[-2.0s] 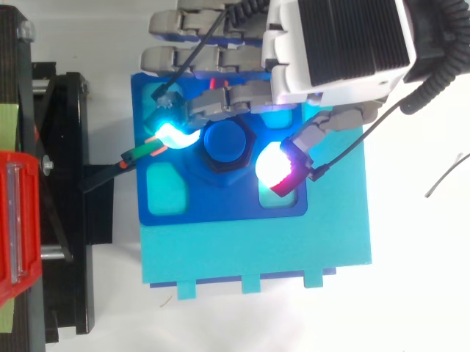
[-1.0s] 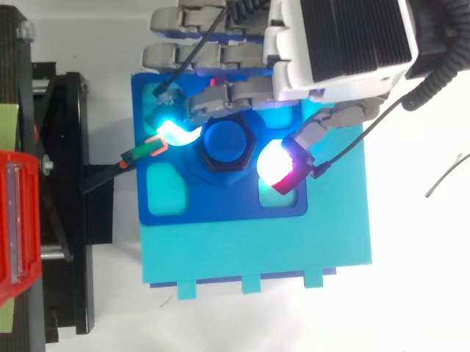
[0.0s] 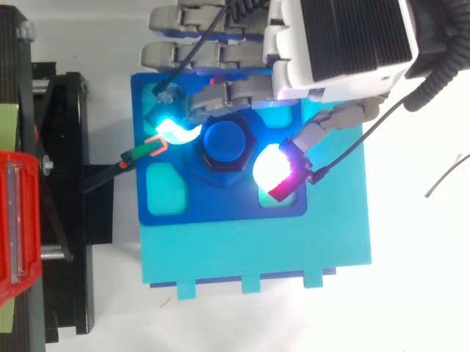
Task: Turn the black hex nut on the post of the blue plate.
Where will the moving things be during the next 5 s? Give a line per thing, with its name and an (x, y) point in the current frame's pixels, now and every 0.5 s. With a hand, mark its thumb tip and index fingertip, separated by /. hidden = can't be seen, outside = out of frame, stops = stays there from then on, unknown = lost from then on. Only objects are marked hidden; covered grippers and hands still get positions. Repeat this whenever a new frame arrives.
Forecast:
five-fingered robot hand: (268, 175)/(175, 130) (267, 169)/(178, 128) (267, 164)/(179, 127) (267, 164)/(181, 125) (267, 165)/(181, 125) (267, 165)/(180, 125) (275, 165)/(183, 126) (301, 163)/(194, 121) (368, 151)/(241, 93) (439, 144)/(295, 65) outside

